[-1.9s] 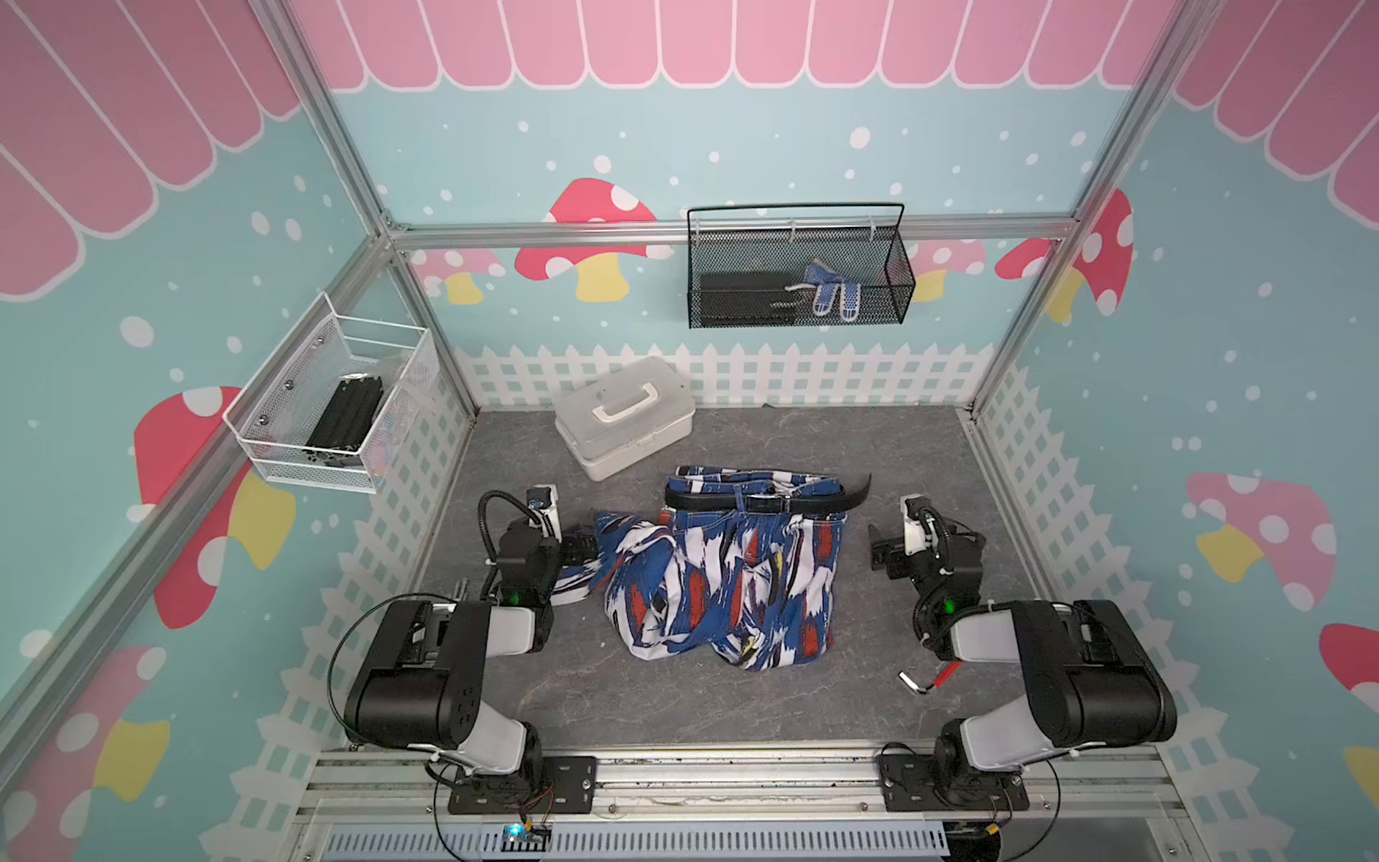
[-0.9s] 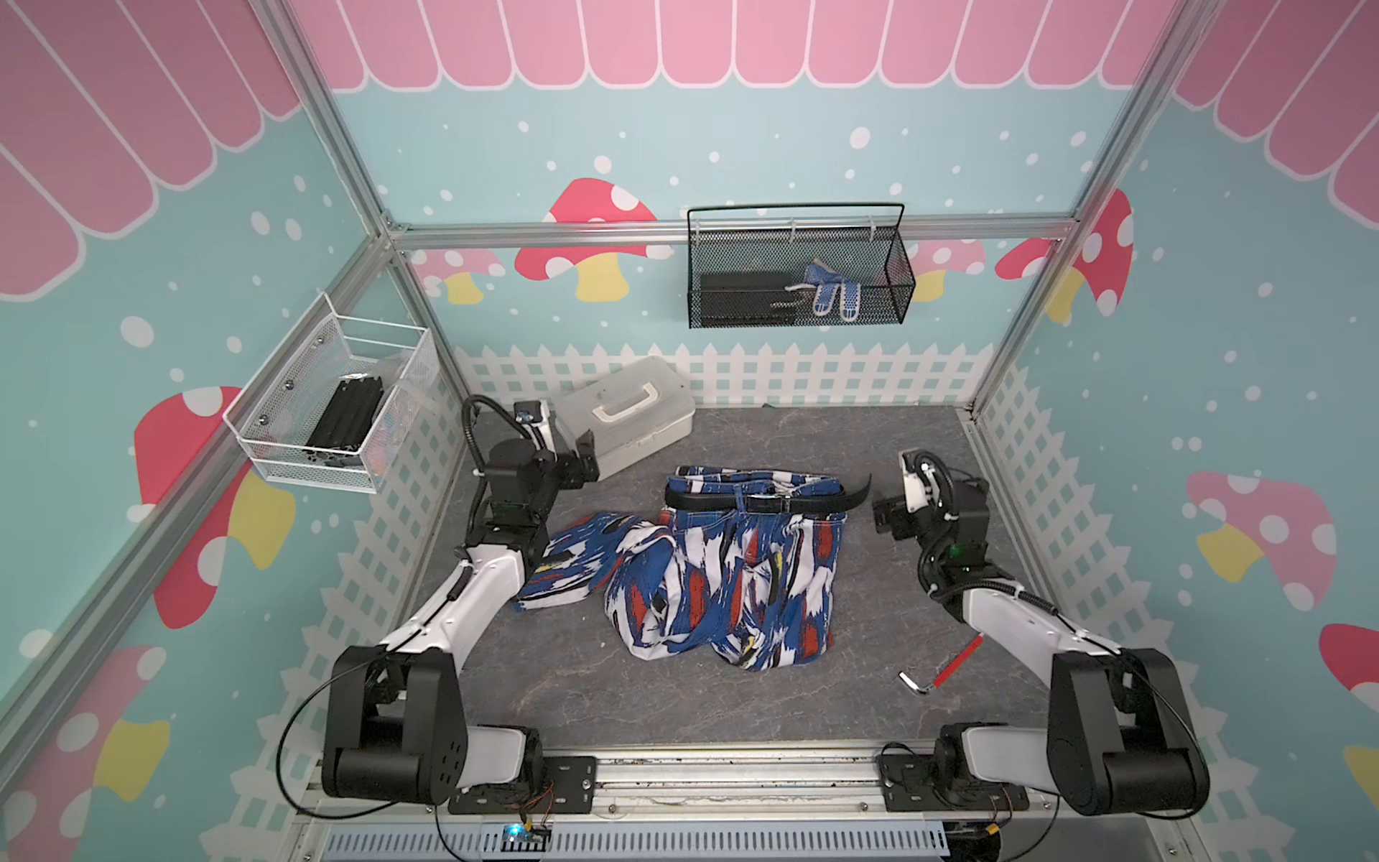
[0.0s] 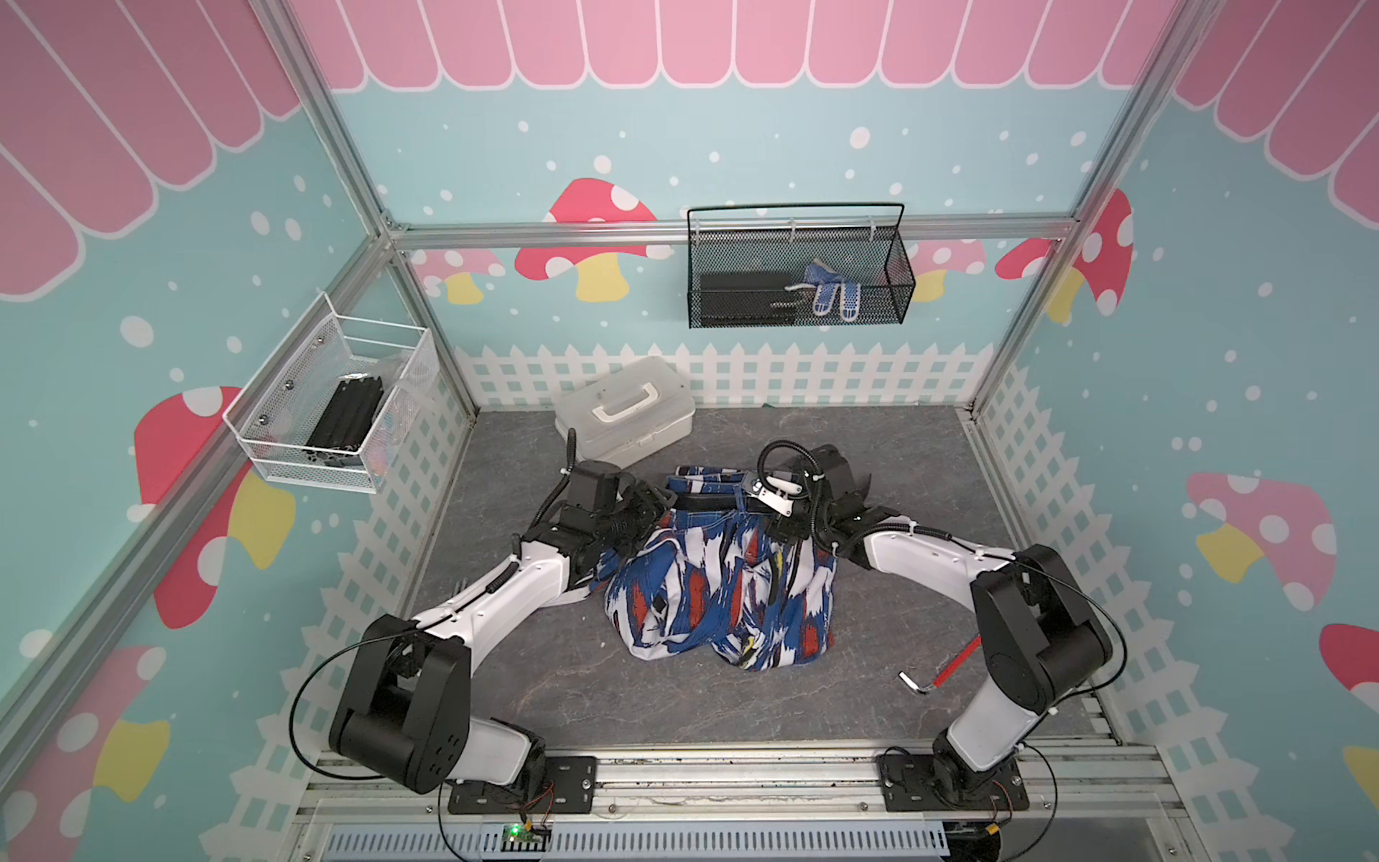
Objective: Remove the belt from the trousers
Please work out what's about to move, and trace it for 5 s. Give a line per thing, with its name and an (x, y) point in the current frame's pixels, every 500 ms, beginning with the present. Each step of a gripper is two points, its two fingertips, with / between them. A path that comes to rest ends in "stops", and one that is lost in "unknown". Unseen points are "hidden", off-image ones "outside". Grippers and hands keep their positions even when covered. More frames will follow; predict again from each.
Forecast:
black belt: (763, 498) (763, 498) (763, 498) (760, 498) (754, 495) (736, 518) (757, 529) (763, 531) stops
blue, white and red patterned trousers: (702, 569) (702, 569) (702, 569) (702, 569) (688, 571) (643, 569) stops
robot's left gripper: (654, 526)/(676, 496) (659, 532)/(681, 503) (660, 539)/(682, 509) (662, 539)/(684, 510) (661, 508)/(690, 485) (654, 481)/(680, 462) (665, 499)/(688, 481) (689, 474)/(704, 459) (719, 467)/(720, 465) stops
robot's right gripper: (764, 516)/(784, 470) (753, 509)/(769, 468) (756, 524)/(770, 488) (756, 514)/(763, 496) (741, 502)/(743, 500) (706, 506)/(707, 506) (735, 513)/(736, 514) (745, 508)/(745, 510) (745, 507)/(745, 508) (745, 491)/(775, 476) (746, 537)/(773, 511)

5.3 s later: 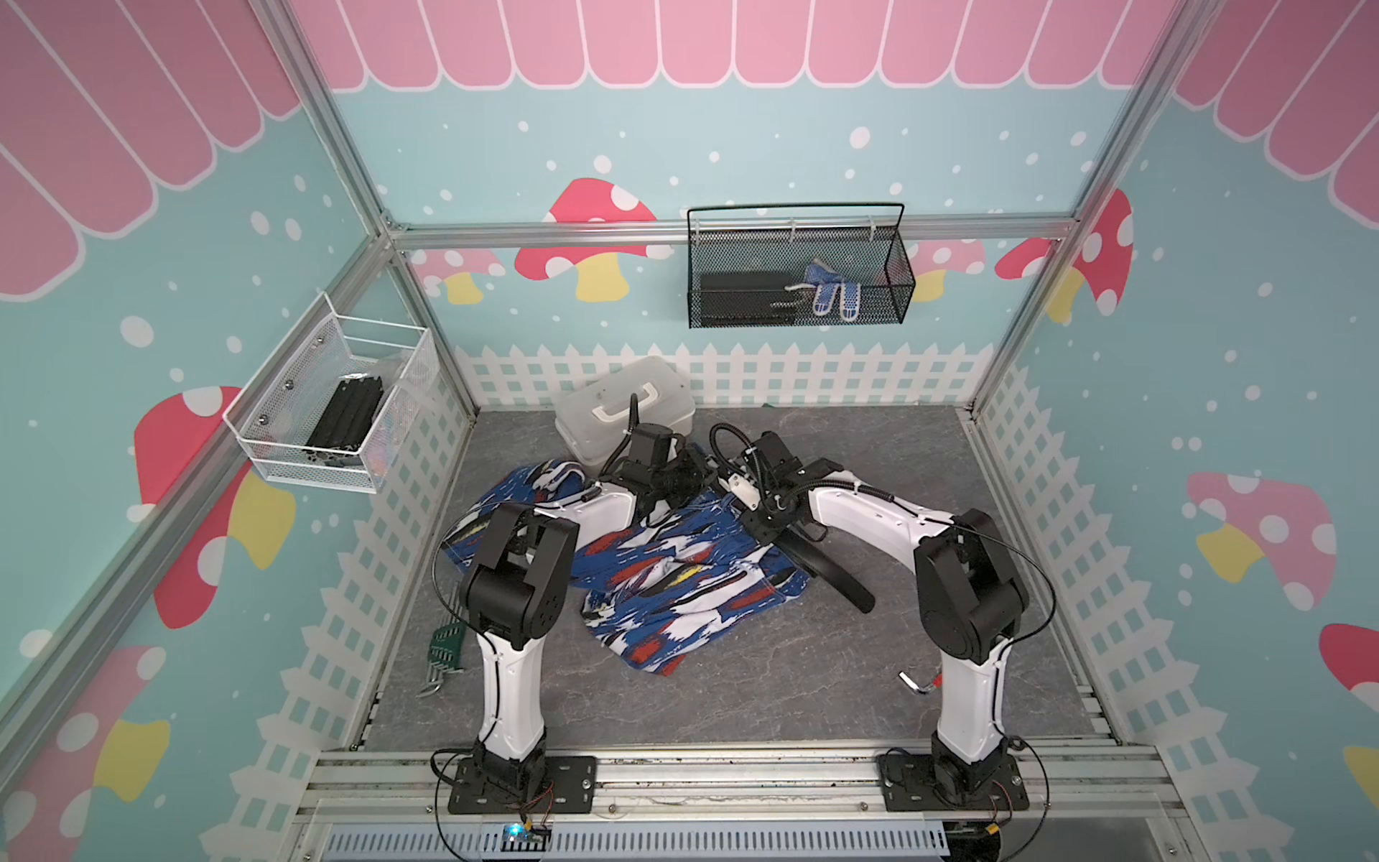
black belt: (776, 532) (763, 543) (743, 582) (745, 571) (745, 569) (745, 569) (745, 569) (745, 569) (745, 568) (746, 560) (749, 548)
blue, white and red patterned trousers: (640, 560) (630, 565) (616, 575) stops
robot's left gripper: (716, 475)/(718, 473) (692, 413)/(695, 411) (705, 503)/(708, 501) (704, 490)/(707, 488) (705, 496)/(707, 493) (712, 501)/(714, 498) (712, 502)/(714, 499) (712, 501)/(714, 499) (710, 500)/(712, 498) (712, 488)/(714, 485) (717, 471)/(719, 468)
robot's right gripper: (751, 528)/(761, 517) (709, 487)/(722, 483) (721, 554)/(732, 561) (739, 515)/(761, 515) (721, 525)/(741, 520) (723, 517)/(742, 511) (721, 529)/(739, 523) (724, 536)/(737, 531) (727, 533)/(731, 532) (728, 524)/(732, 523) (739, 511)/(744, 510)

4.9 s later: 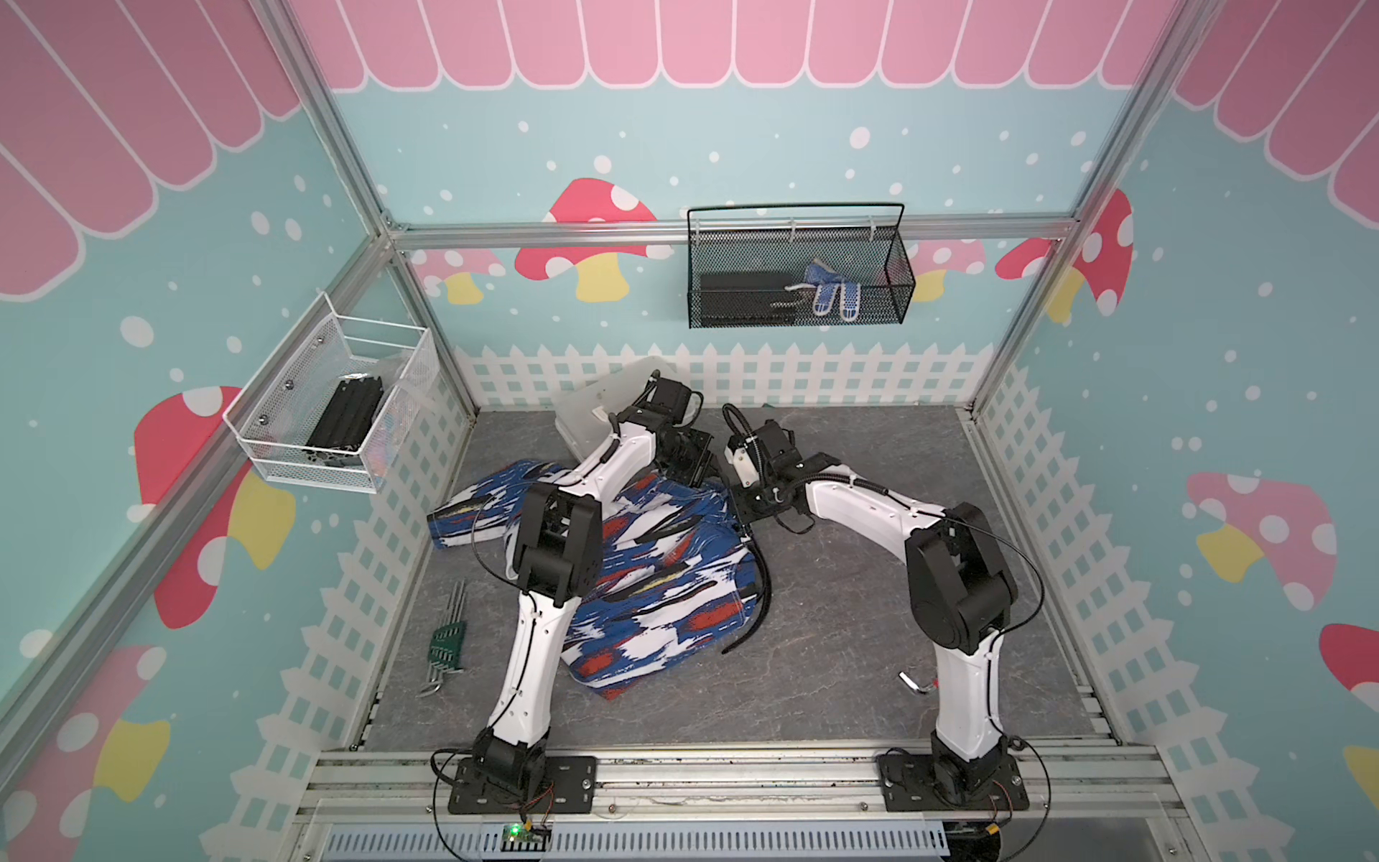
black belt: (748, 543) (752, 564) (754, 569) (754, 566) (750, 551) (747, 536) (737, 519) (727, 506) (733, 514) stops
robot's left gripper: (717, 470)/(718, 467) (712, 507)/(714, 504) (717, 508)/(719, 505) (717, 507)/(718, 504) (717, 506)/(718, 503) (718, 468)/(719, 465) (685, 427)/(685, 424) (673, 418)/(673, 414) (681, 467)/(701, 422) (718, 511)/(740, 495) (720, 498)/(722, 496)
robot's right gripper: (736, 511)/(741, 510) (742, 533)/(745, 532) (740, 548)/(753, 544) (735, 530)/(747, 527) (738, 530)/(741, 529) (745, 525)/(748, 524) (751, 529)/(754, 528) (757, 530)/(760, 529) (761, 538)/(764, 538) stops

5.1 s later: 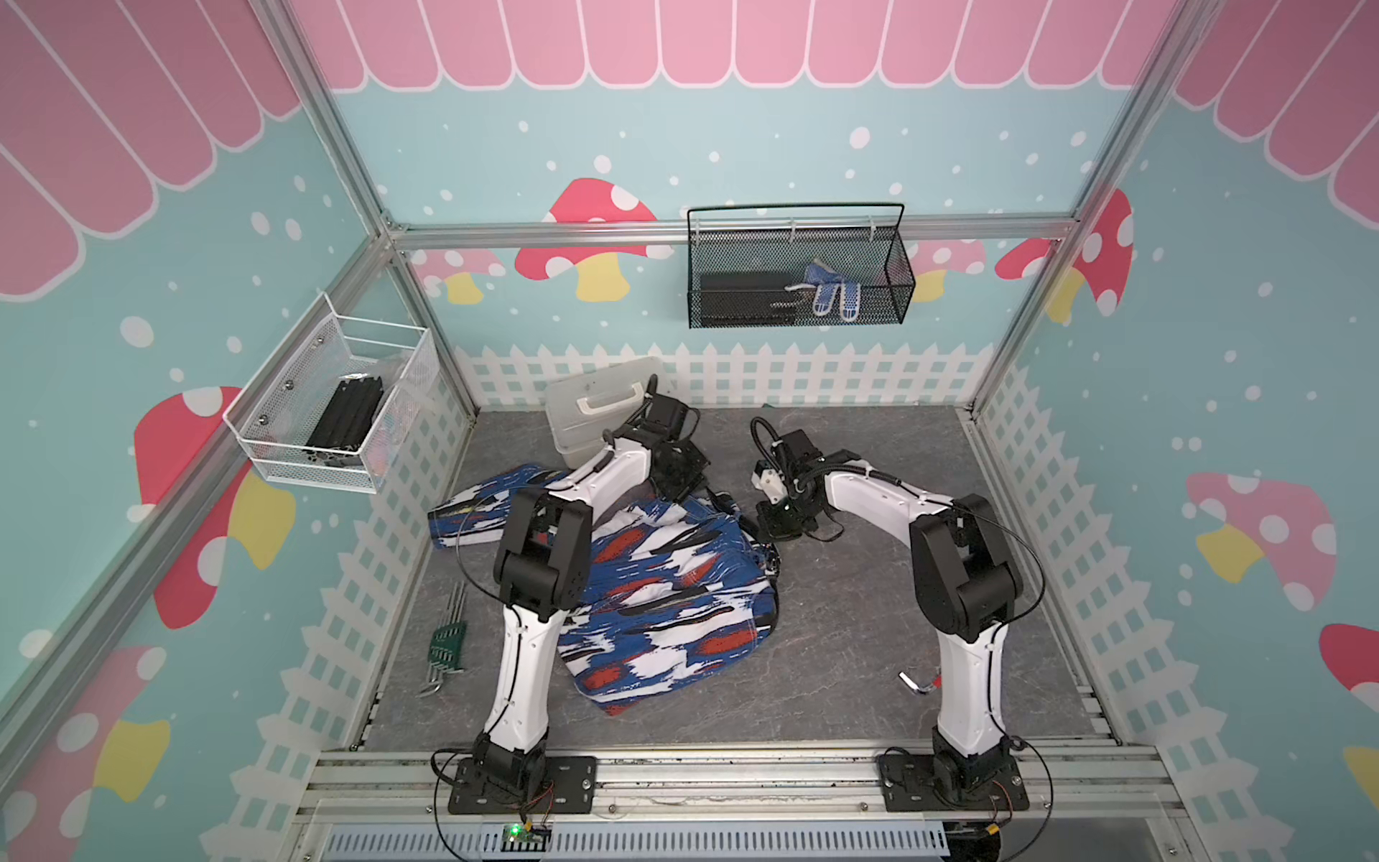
black belt: (737, 519) (710, 488) (731, 496) (733, 495) (733, 493) (733, 493) (733, 493) (734, 491) (755, 485) (824, 502) (886, 525)
robot's left gripper: (704, 482)/(706, 480) (633, 377)/(634, 372) (662, 533)/(714, 521) (678, 614)/(723, 649) (728, 609)/(731, 612) stops
robot's right gripper: (762, 542)/(765, 541) (761, 541)/(763, 540) (760, 537)/(763, 536) (759, 512)/(762, 512) (758, 513)/(763, 512) (759, 524)/(781, 519) (752, 532)/(769, 528) (759, 508)/(760, 507) (788, 416)/(789, 416) (982, 367)/(985, 368) (1154, 402)/(1158, 403)

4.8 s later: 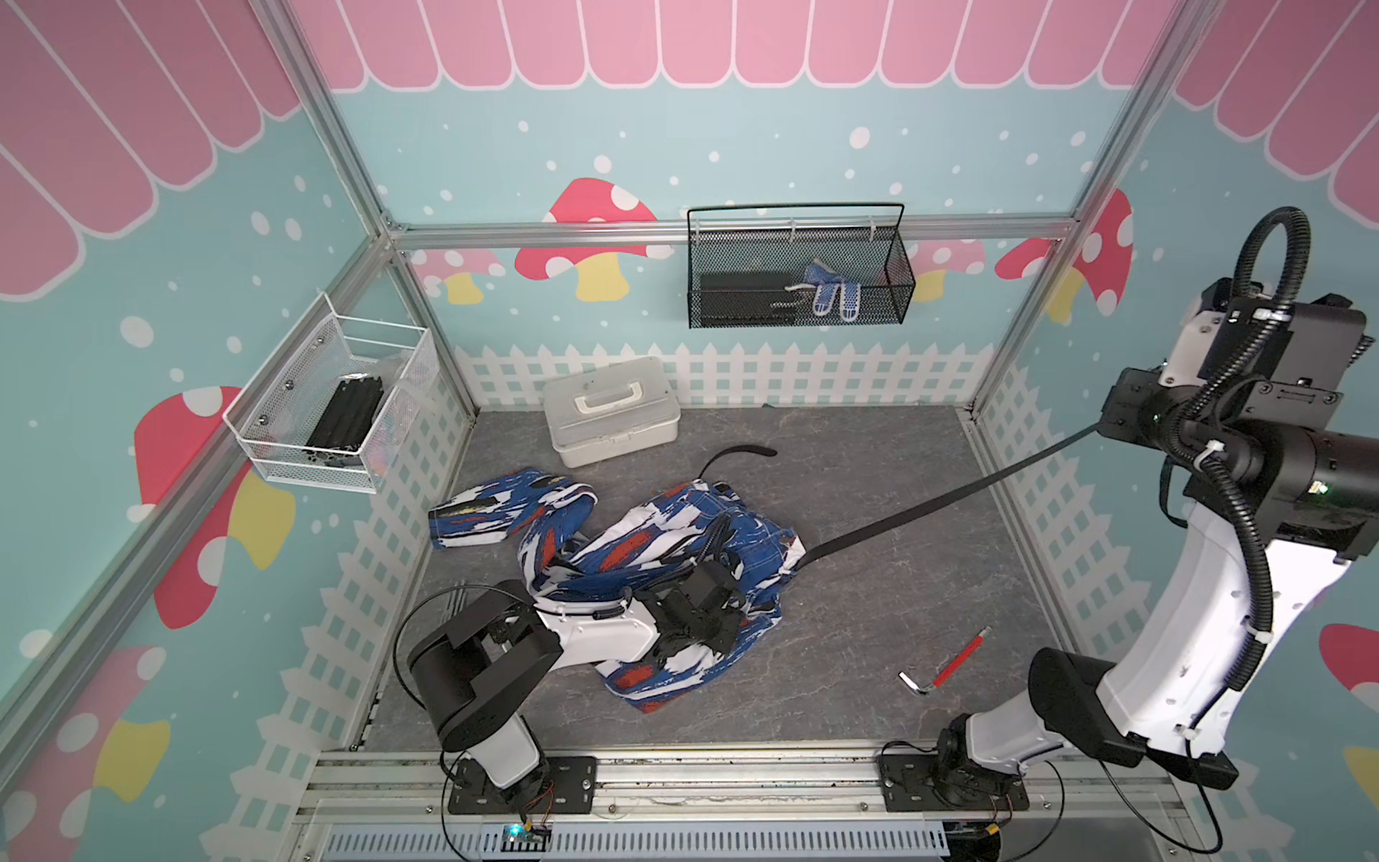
black belt: (888, 517) (871, 541) (835, 559) (832, 551) (827, 541) (822, 531) (821, 530) stops
robot's right gripper: (1143, 395)/(1147, 396) (973, 462)/(975, 462) (862, 510)/(864, 509) (838, 482)/(862, 479) (820, 510)/(846, 508) (806, 551)/(831, 550) (804, 552)/(827, 552) (802, 559)/(828, 557) (795, 546)/(817, 529) (808, 575)/(814, 561) (811, 570)/(816, 553)

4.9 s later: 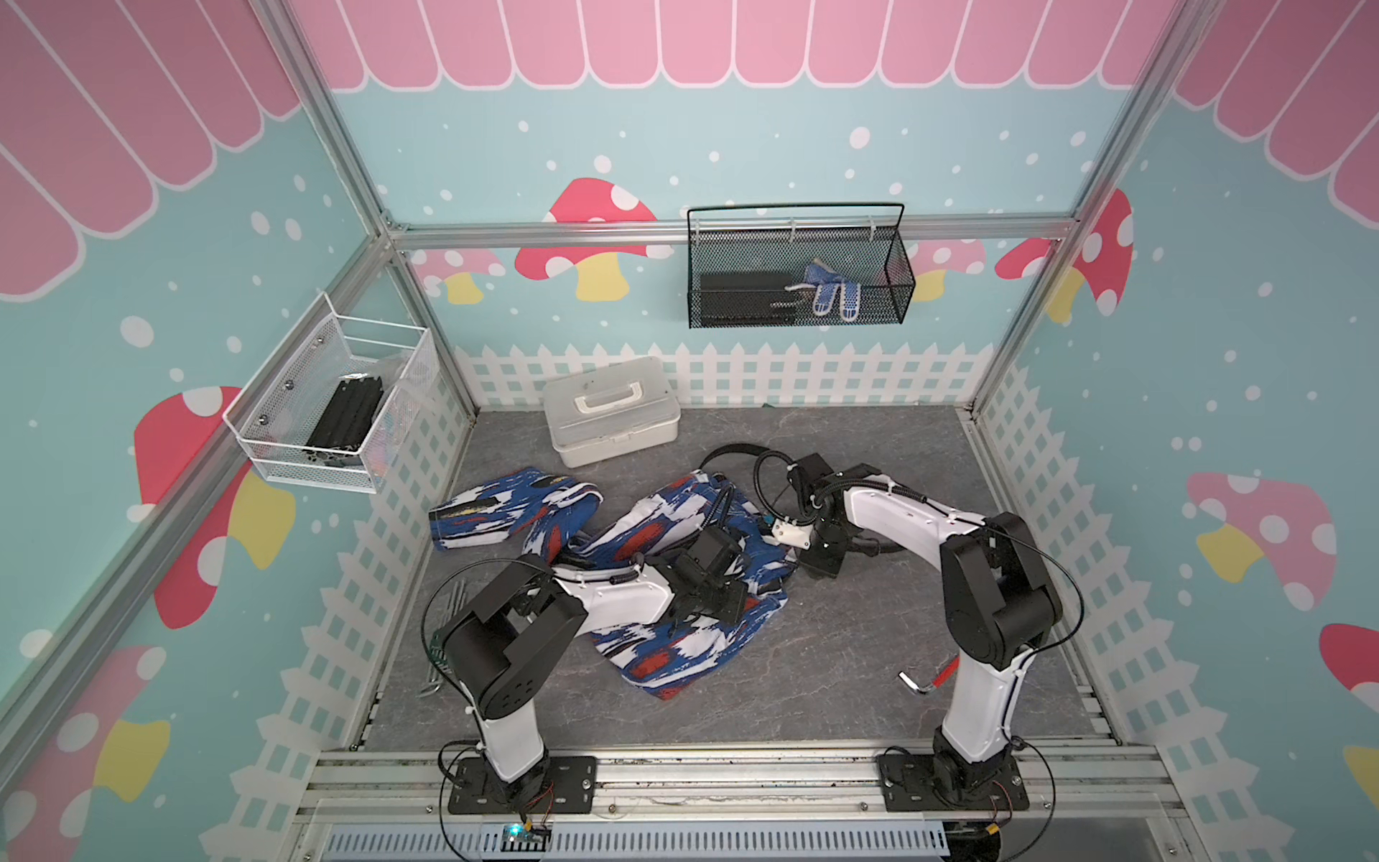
black belt: (821, 524) (817, 512) (814, 497) (803, 477) (802, 478) (804, 484) (837, 508) (887, 491) (927, 537) stops
robot's left gripper: (736, 603)/(738, 604) (740, 598)/(743, 599) (742, 595)/(745, 596) (741, 597)/(744, 598) (739, 599)/(741, 599) (739, 599)/(741, 599) (723, 599)/(725, 598) (704, 601)/(706, 600) stops
robot's right gripper: (814, 576)/(819, 561) (809, 561)/(815, 543) (814, 555)/(820, 534) (804, 541)/(812, 519) (804, 547)/(811, 524) (807, 538)/(808, 537) (870, 515)/(871, 515) (936, 492)/(939, 492) (851, 498)/(899, 496) (770, 514)/(805, 507) (760, 548)/(797, 526)

